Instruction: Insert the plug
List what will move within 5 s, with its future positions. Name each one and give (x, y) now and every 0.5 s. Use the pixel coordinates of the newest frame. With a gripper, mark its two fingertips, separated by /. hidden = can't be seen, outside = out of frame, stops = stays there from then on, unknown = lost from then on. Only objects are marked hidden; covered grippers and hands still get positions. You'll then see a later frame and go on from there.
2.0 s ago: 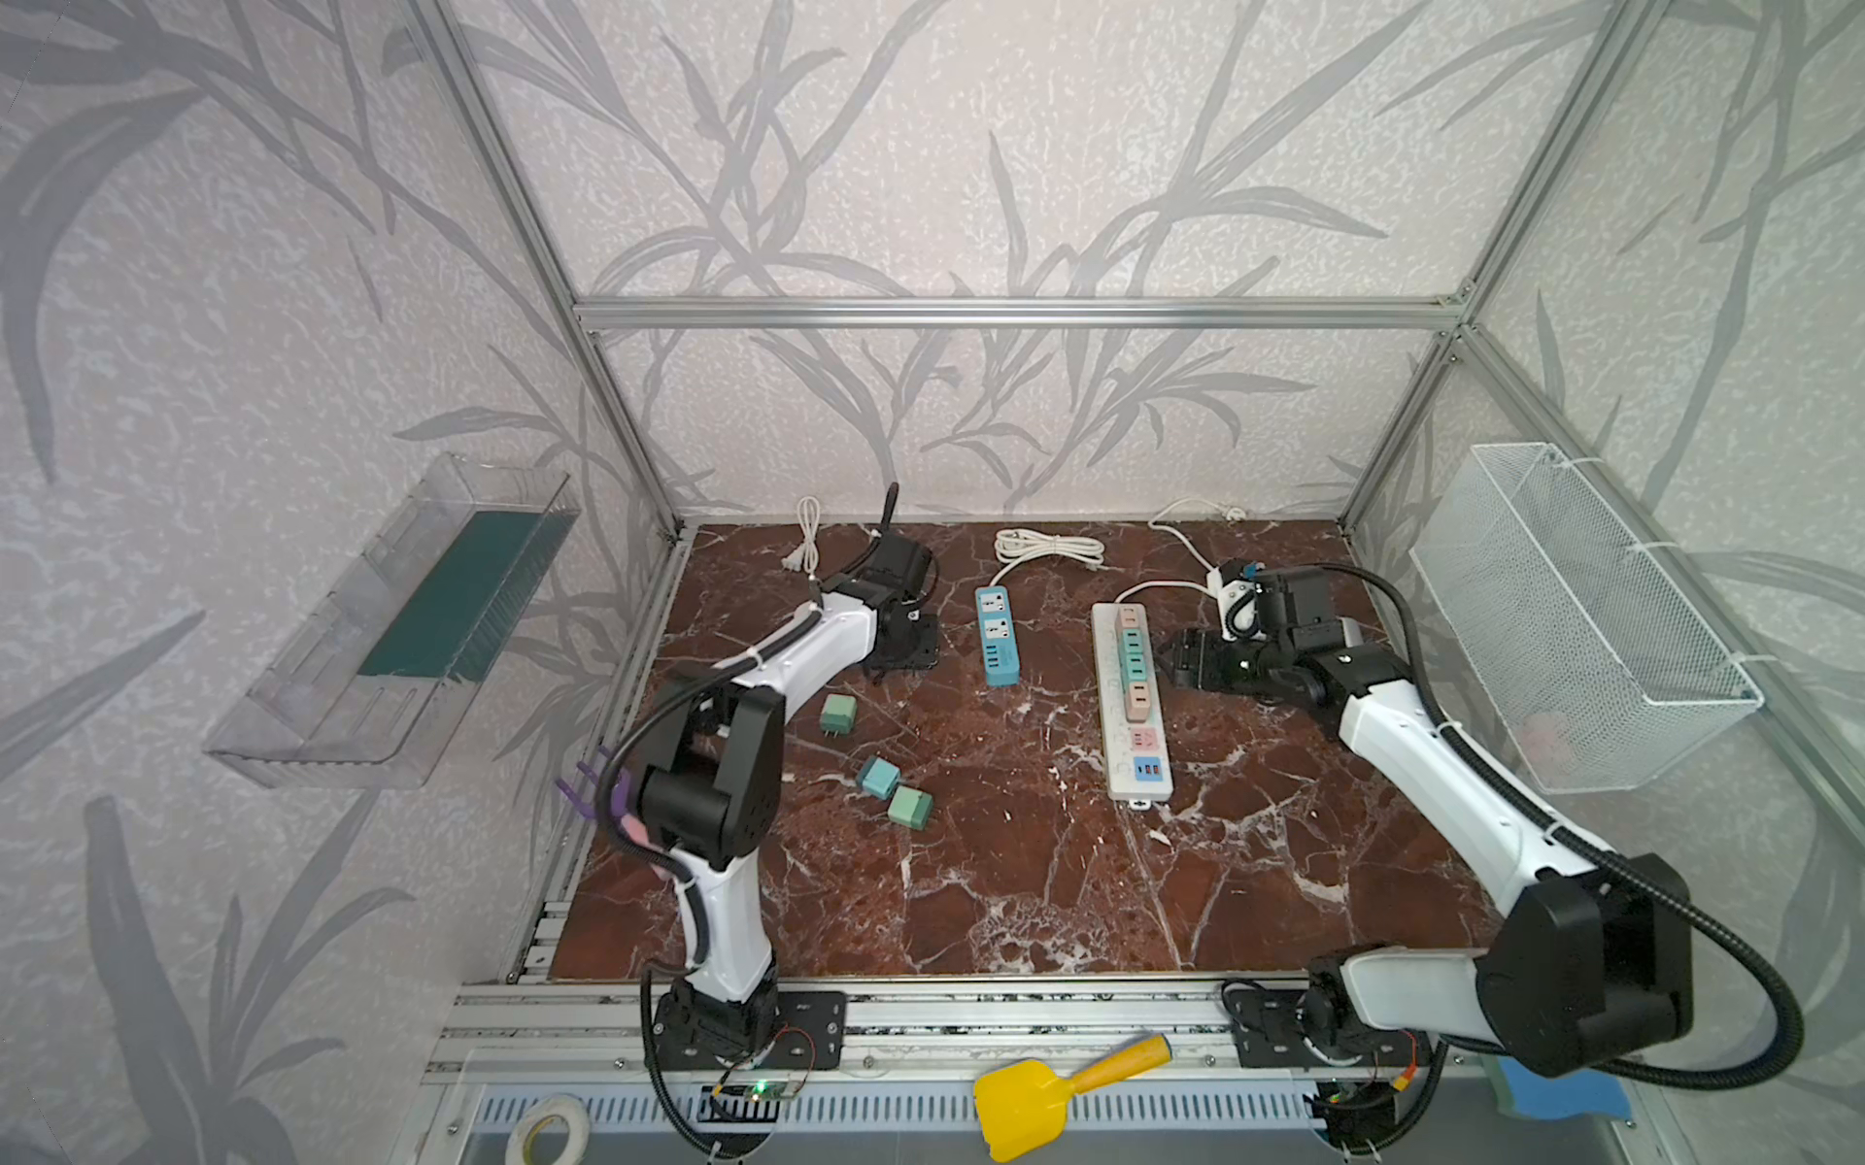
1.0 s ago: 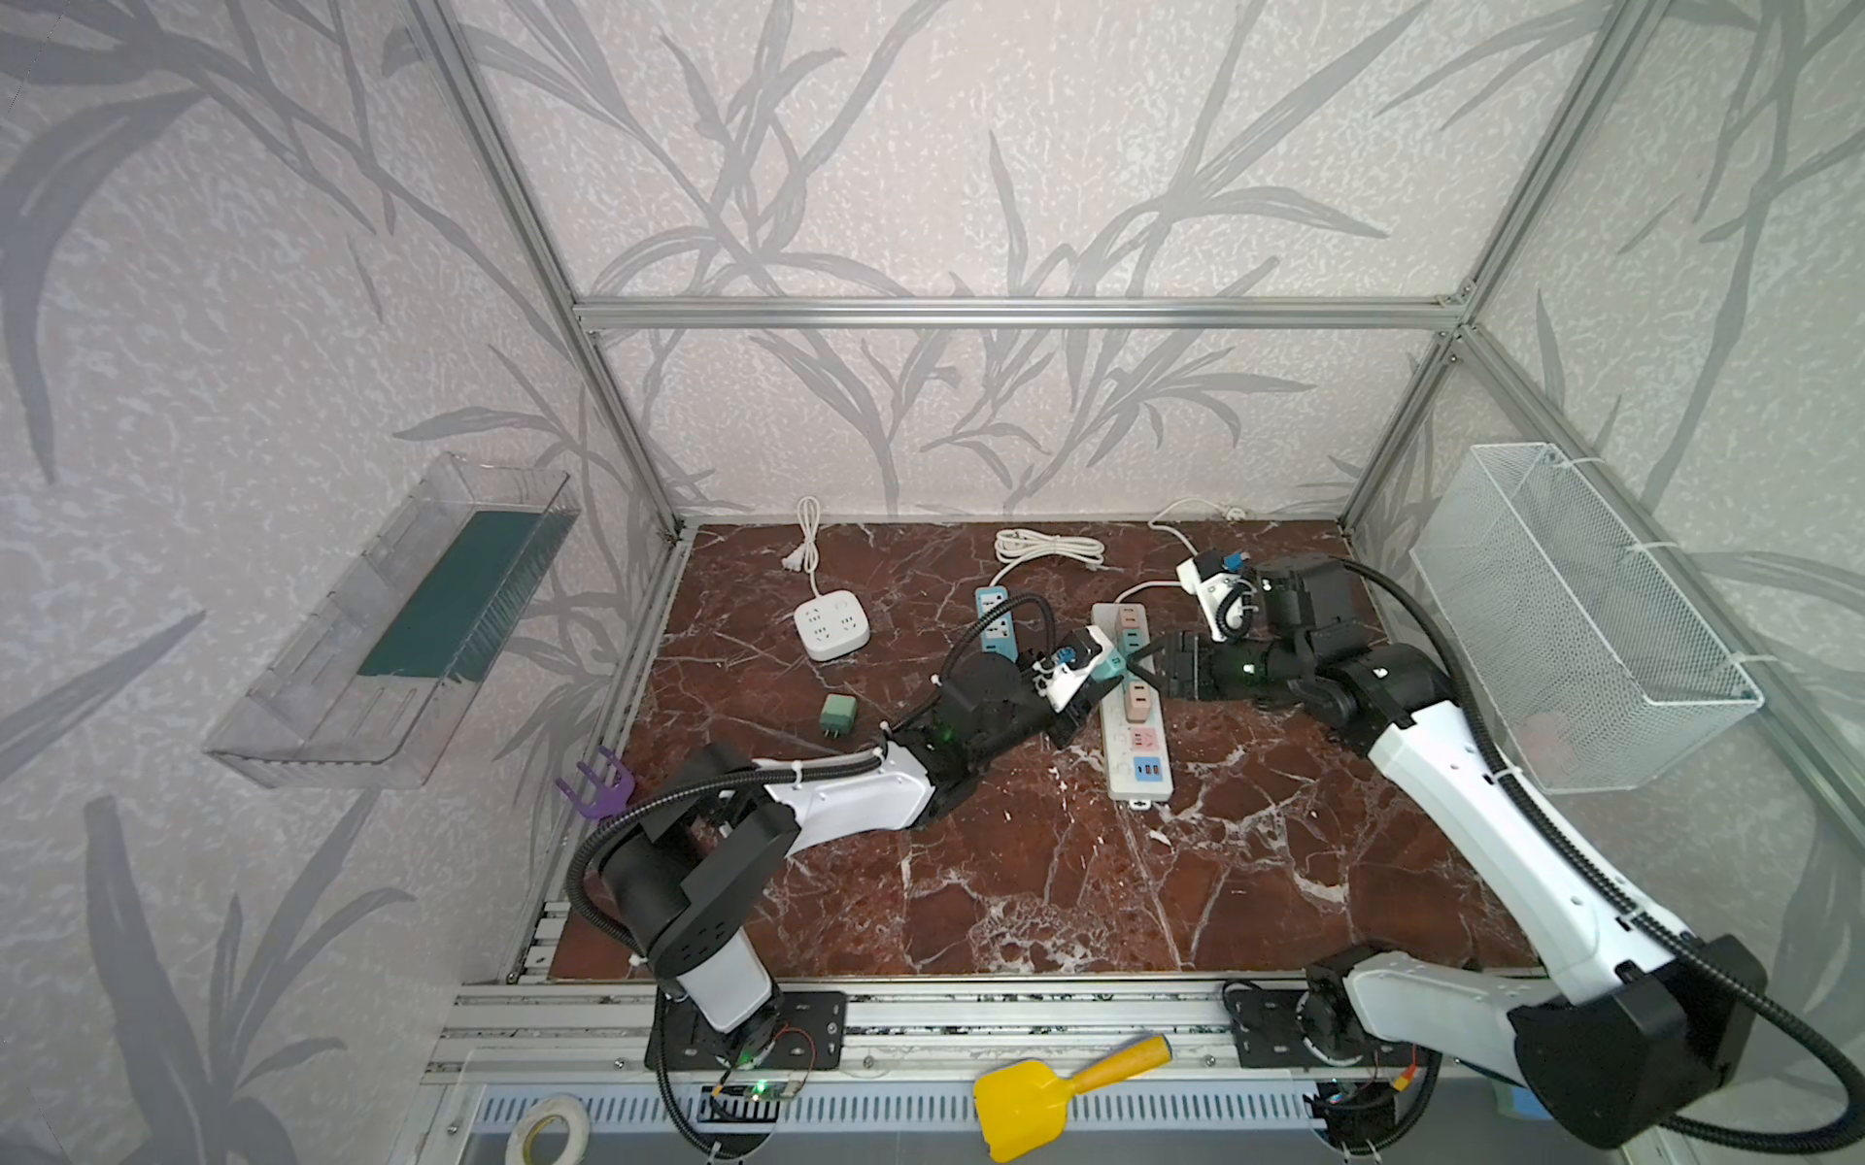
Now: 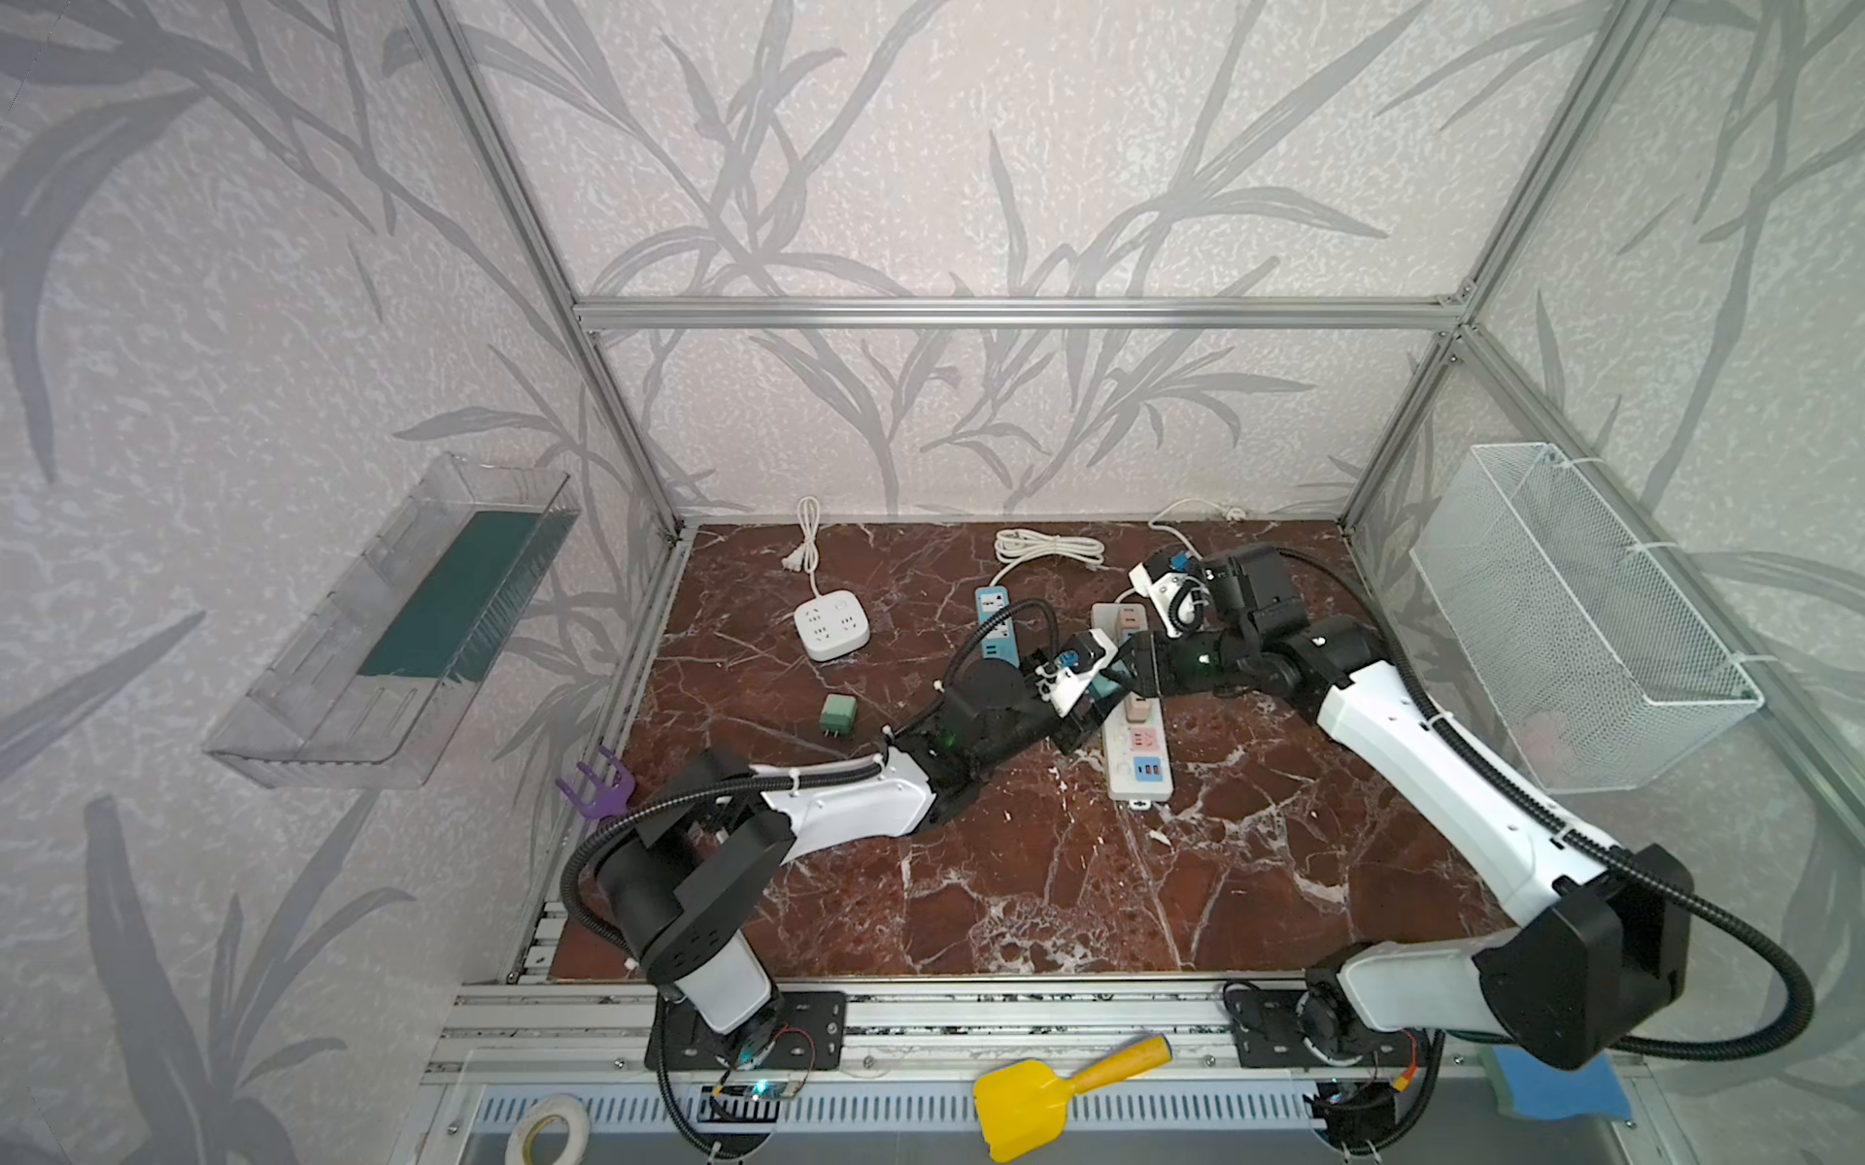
teal plug adapter: (1113, 679) (1146, 692) (1152, 716) (1154, 728) hidden hidden hidden hidden hidden hidden hidden
robot's left gripper: (1101, 651)/(1131, 690) (993, 625)/(1055, 653) (898, 630)/(965, 629) stops
robot's right gripper: (1102, 668)/(1117, 667) (1143, 681)/(1161, 680) (1155, 725)/(1174, 725) (1149, 719)/(1168, 719) stops

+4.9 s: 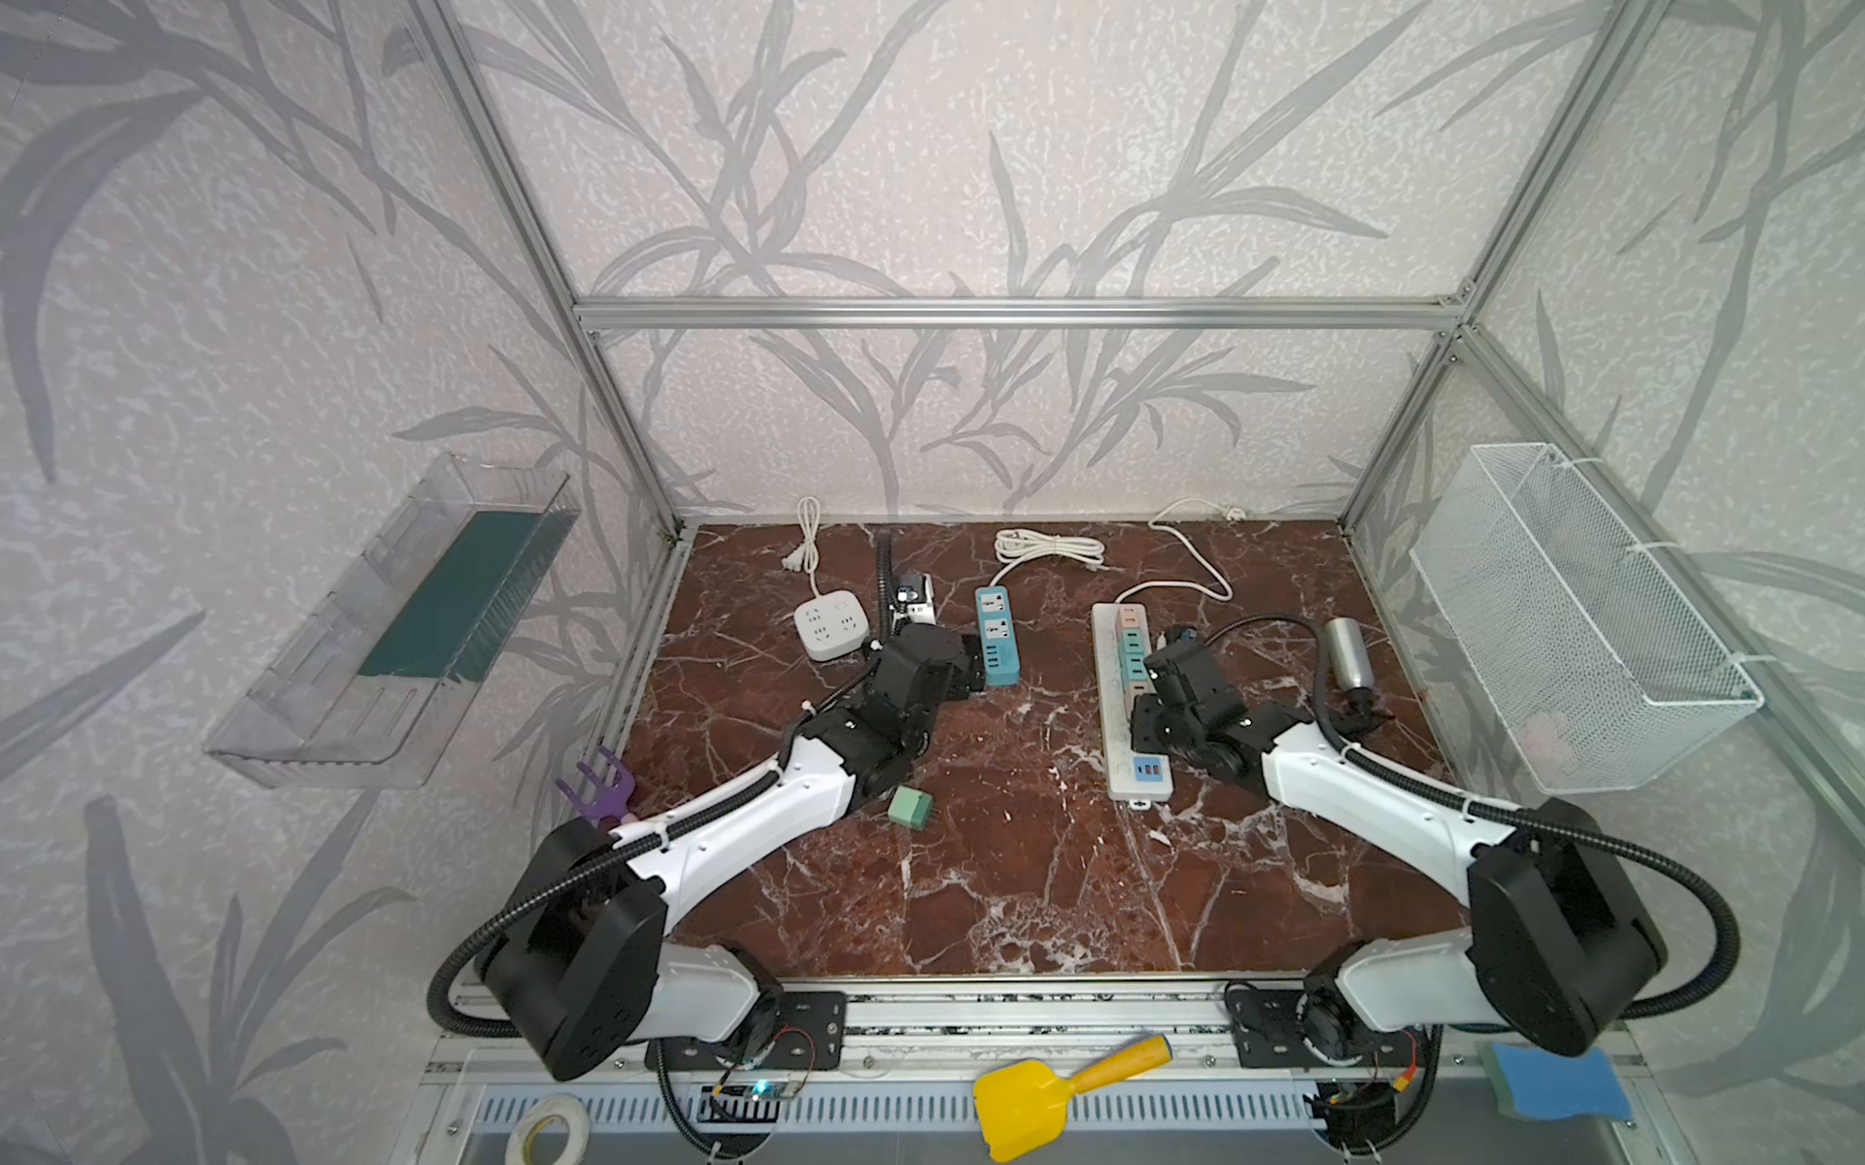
long white power strip: (1131, 702) (1131, 702) (1131, 699) (1166, 679) (1181, 669) stops
robot's left gripper: (901, 631)/(968, 629) (904, 632)/(970, 630) (904, 632)/(970, 630) (904, 632)/(970, 630) (904, 632)/(970, 630) (907, 628)/(974, 626) (906, 628)/(973, 626) (913, 626)/(977, 626) (952, 610)/(1017, 611) (975, 643)/(1025, 644) (984, 661)/(1018, 663)
robot's right gripper: (1141, 715)/(1160, 717) (1138, 718)/(1157, 720) (1132, 723)/(1151, 724) (1168, 701)/(1187, 703) (1177, 682)/(1205, 685) (1184, 635)/(1230, 640) (1196, 677)/(1238, 684) (1188, 661)/(1236, 670) (1164, 684)/(1218, 697) (1163, 664)/(1215, 678) (1166, 664)/(1200, 674)

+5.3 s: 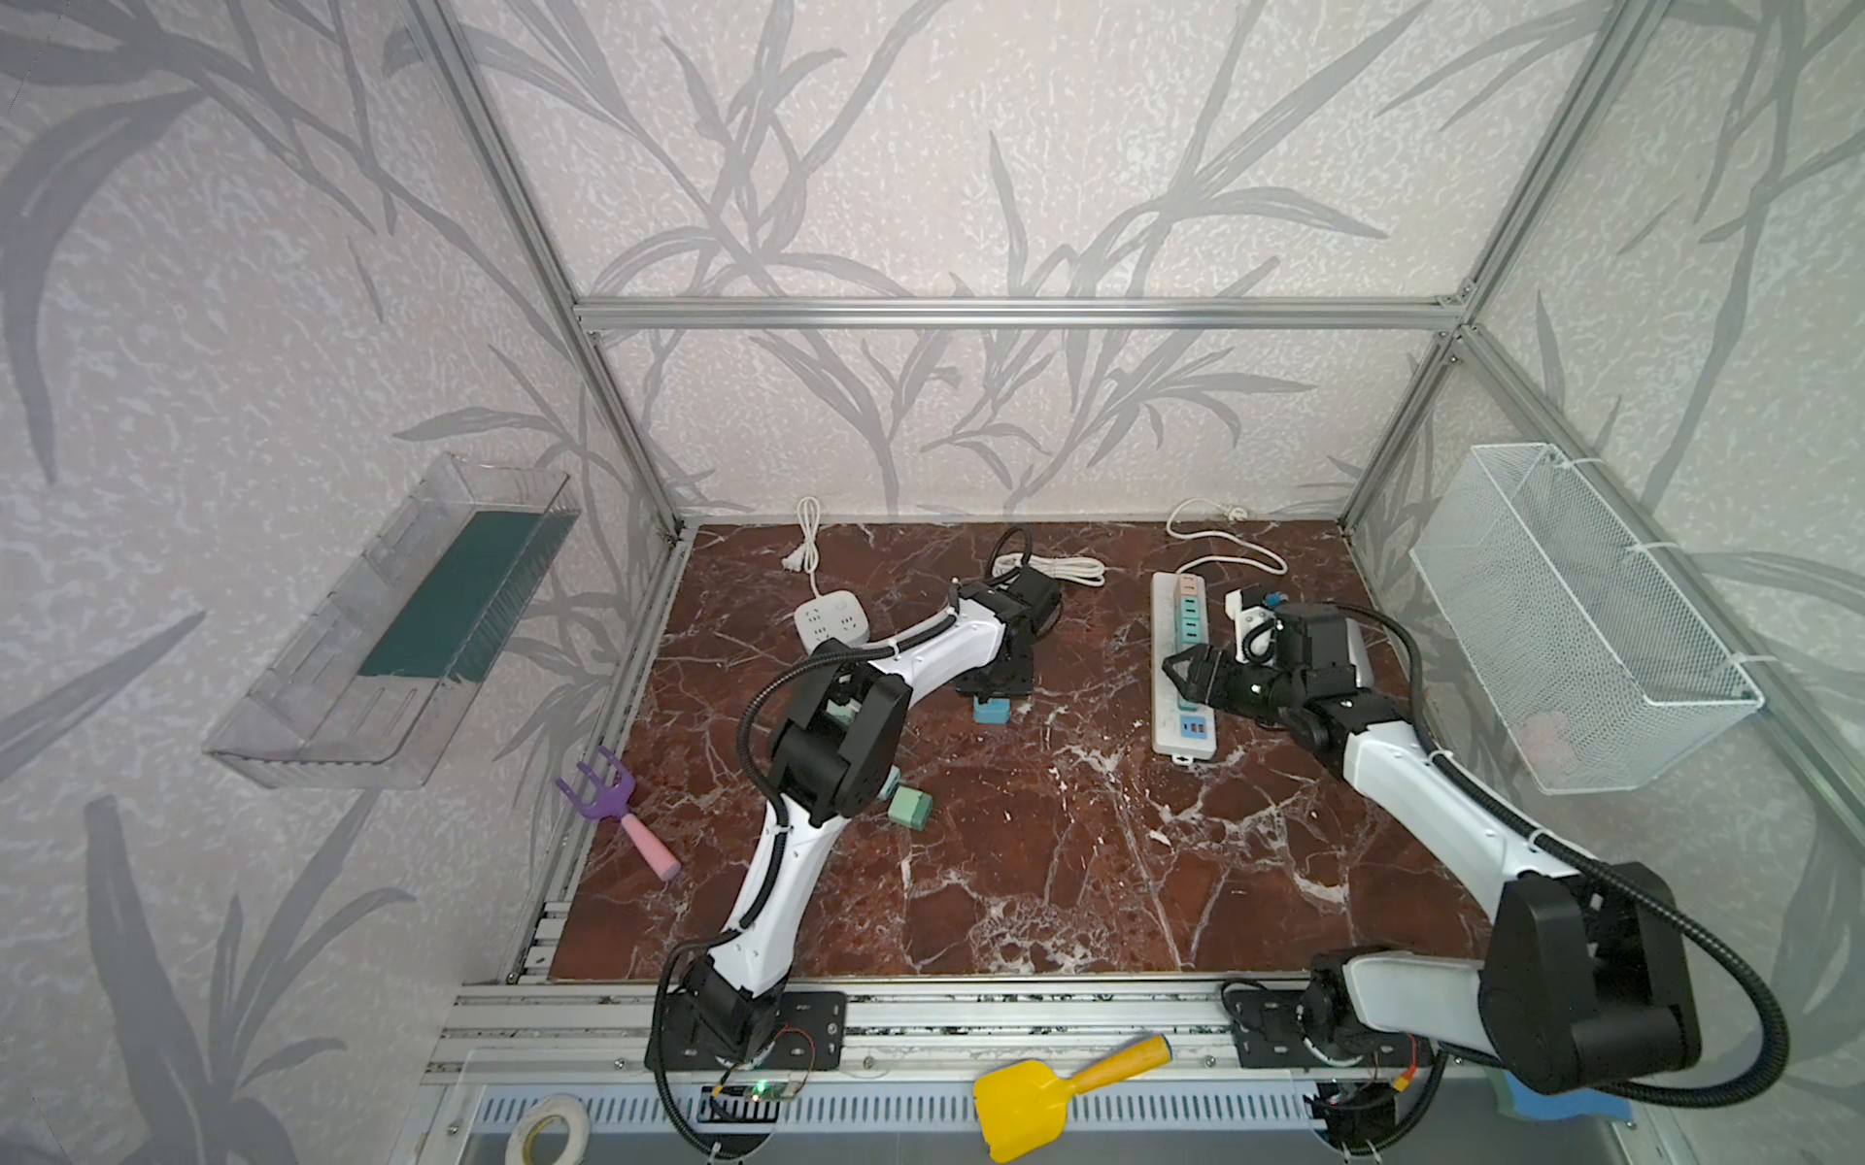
blue power strip: (994, 670) (1020, 749) stops
green plug adapter: hidden hidden hidden hidden hidden (839, 714) (839, 714) (839, 714) (851, 712) (908, 703) (965, 694)
robot's left gripper: (979, 689)/(1012, 691) (994, 760)/(1040, 756) (955, 697)/(1017, 687) (811, 732)/(870, 721) (808, 704)/(866, 706) (816, 708)/(866, 710) (819, 716)/(859, 716) (825, 725)/(857, 723) (835, 722)/(861, 720) (886, 656)/(912, 656) (958, 652)/(982, 663)

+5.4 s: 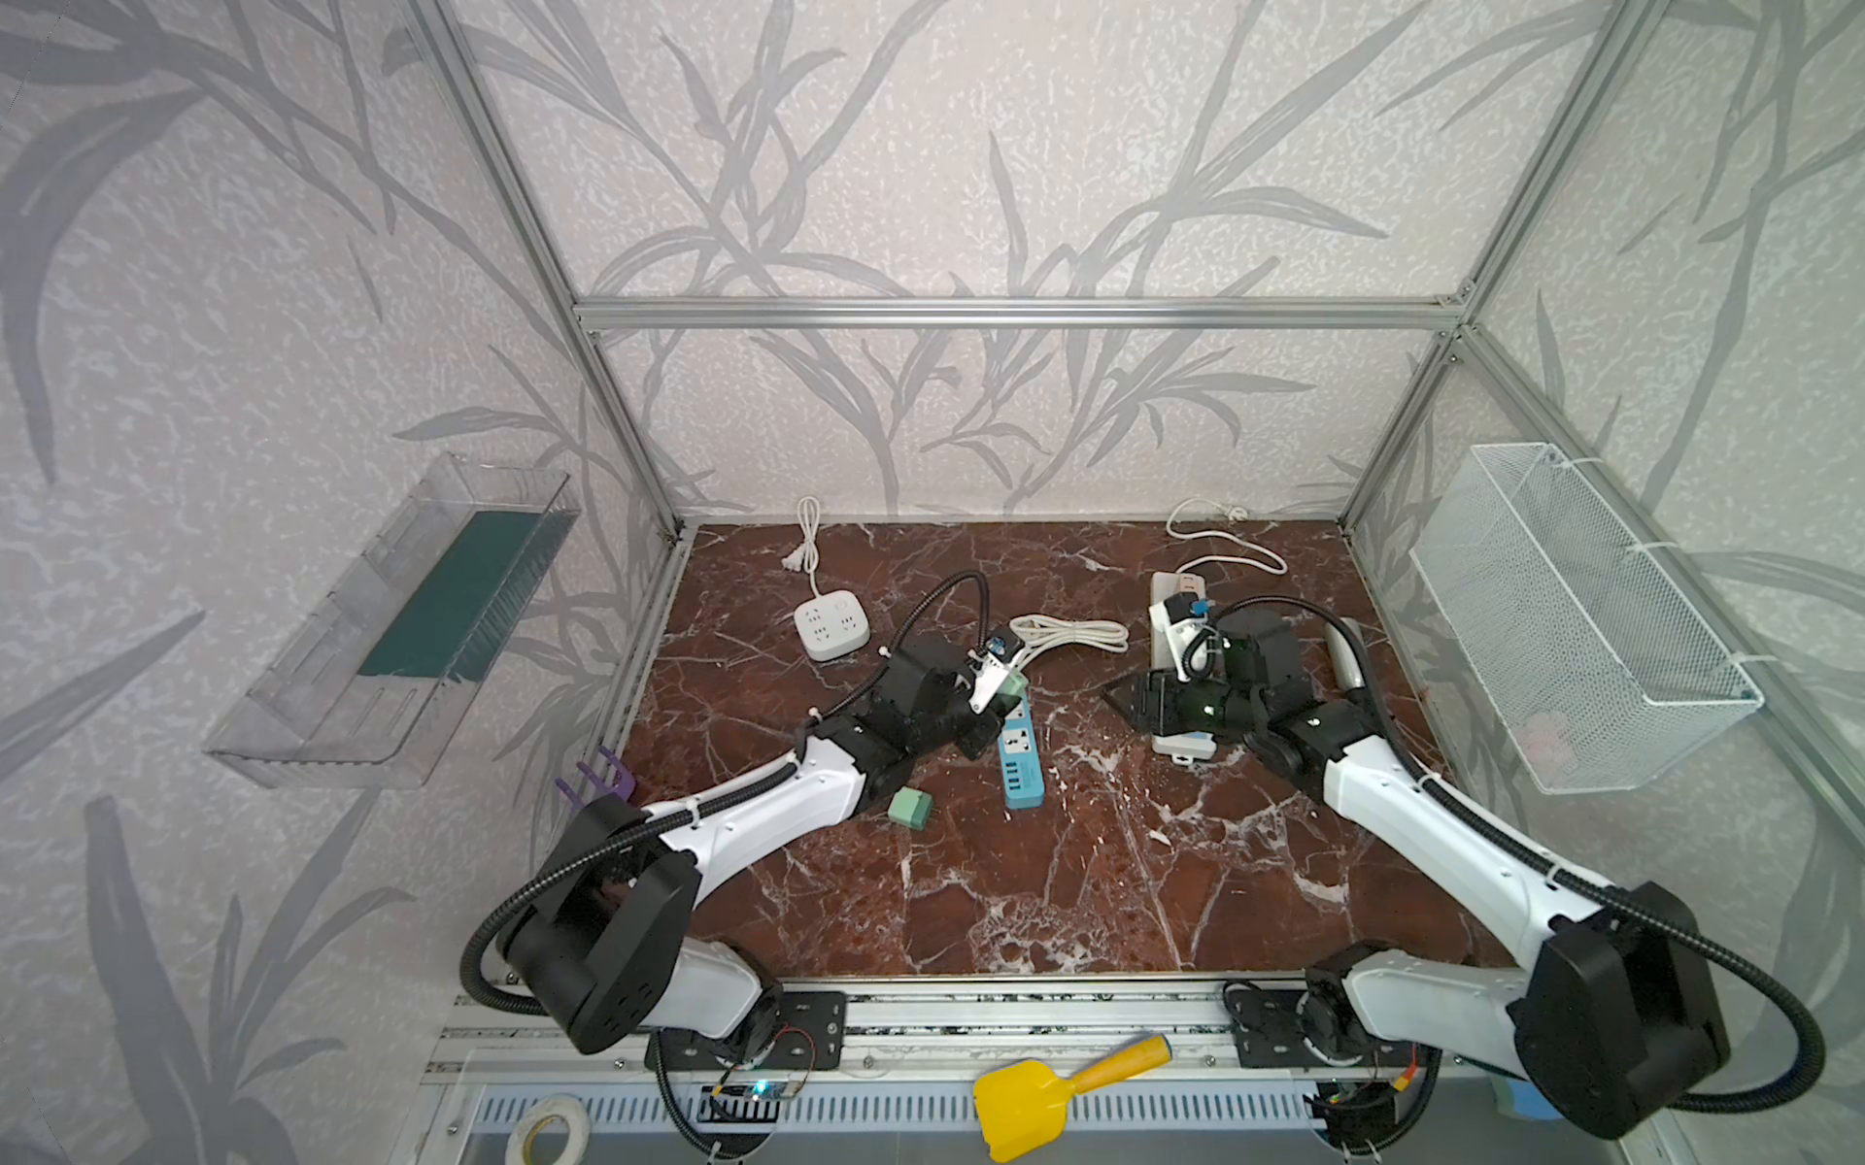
green plug adapter: (1011, 687) (1030, 683) (1041, 683) (1047, 662) hidden hidden hidden hidden hidden hidden hidden
robot's left gripper: (998, 680)/(1017, 700) (1020, 684)/(1036, 709) (1024, 685)/(1041, 711) (982, 645)/(1029, 688) (831, 617)/(898, 600) (839, 630)/(899, 608) stops
robot's right gripper: (1100, 692)/(1131, 688) (1042, 692)/(1065, 683) (1023, 696)/(1040, 692) (1031, 676)/(1044, 673) (1025, 680)/(1043, 676) (1022, 688)/(1040, 685) (1010, 695)/(1029, 693) stops

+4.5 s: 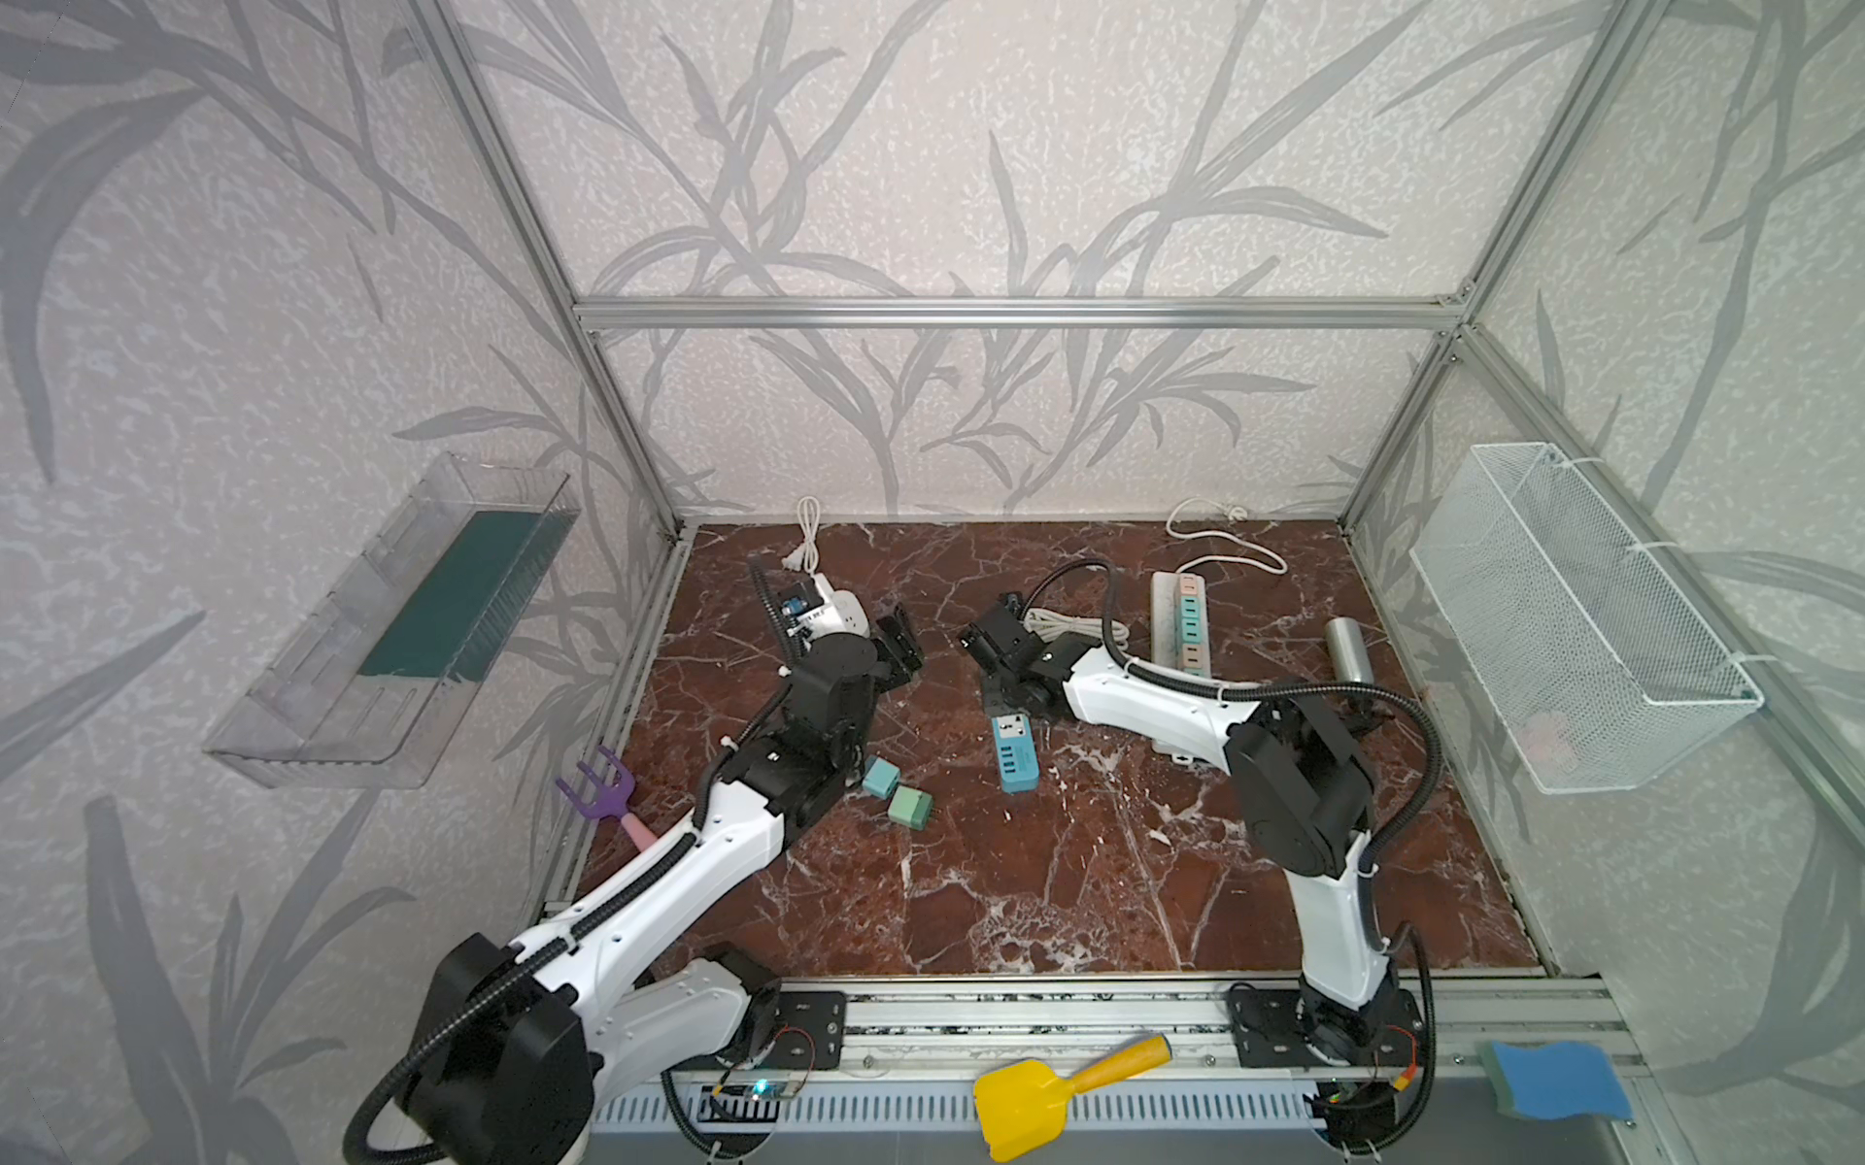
robot's left gripper: (846, 630)/(900, 607) (847, 630)/(900, 607) (851, 631)/(904, 608) (851, 632)/(904, 609) (851, 634)/(904, 611) (839, 644)/(888, 619) (842, 740)/(889, 711) (878, 837)/(924, 795) (897, 827)/(931, 785) (902, 829)/(929, 794) (900, 822)/(924, 802)
robot's right gripper: (1005, 688)/(1023, 686) (1004, 691)/(1023, 688) (990, 689)/(1028, 679) (1018, 668)/(1051, 660) (1022, 680)/(1053, 674) (1028, 684)/(1065, 672) (1060, 760)/(1102, 736) stops

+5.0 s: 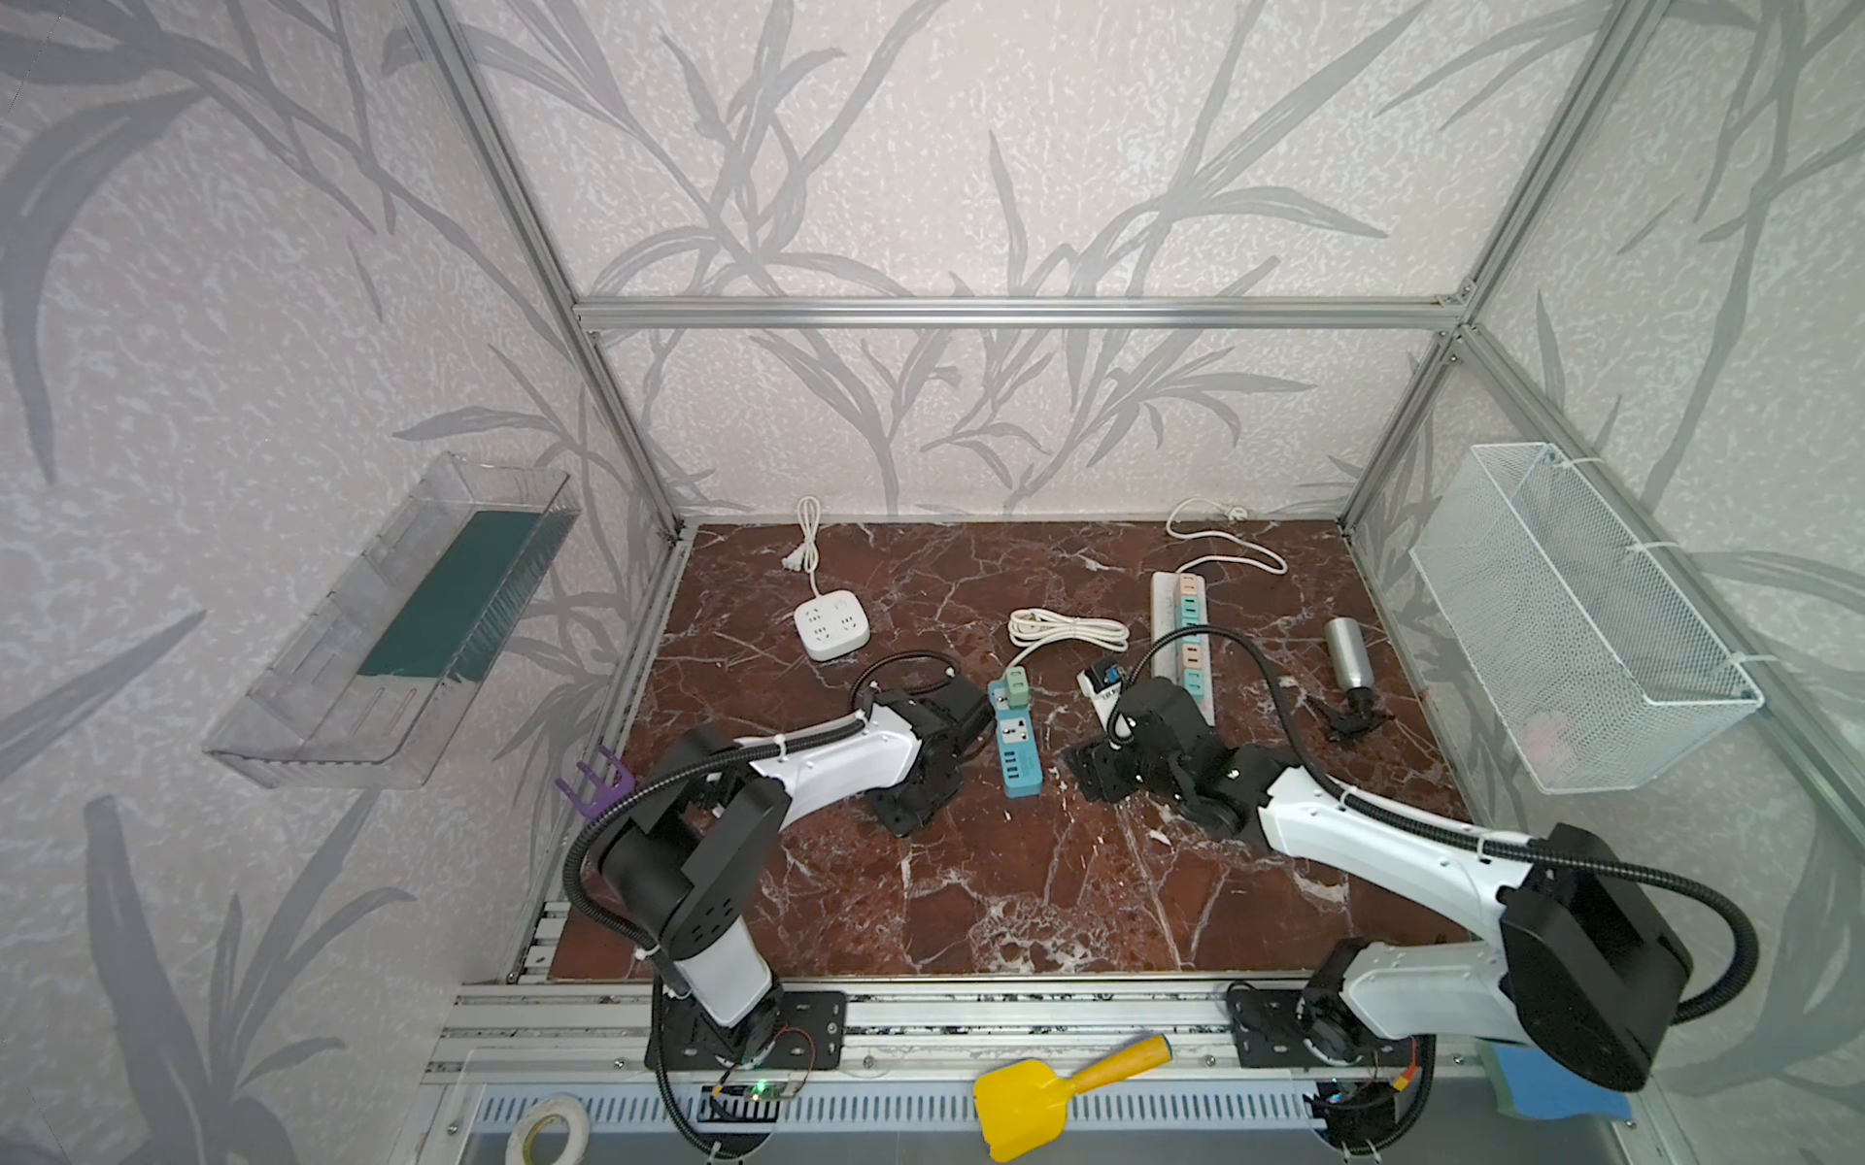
green plug adapter: hidden hidden hidden hidden hidden hidden (1040, 749) (1041, 747) (1048, 725) (1037, 715) (1026, 711)
robot's left gripper: (900, 822)/(924, 802) (939, 812)/(969, 817) (944, 842)/(983, 866) (941, 838)/(978, 859) (944, 845)/(971, 860) (990, 780)/(1016, 798) (1027, 746)/(1050, 769) (1029, 742)/(1053, 765) (947, 714)/(1003, 735) (821, 733)/(880, 715) (814, 738)/(872, 717)
robot's right gripper: (1064, 754)/(1111, 730) (1065, 753)/(1112, 729) (1087, 742)/(1140, 723) (1094, 737)/(1147, 720) (1093, 737)/(1147, 720) (1066, 706)/(1107, 691) (1044, 728)/(1072, 714) (1028, 753)/(1046, 743) (1039, 730)/(1056, 722) (1031, 727)/(1049, 722) (1016, 709)/(1035, 706)

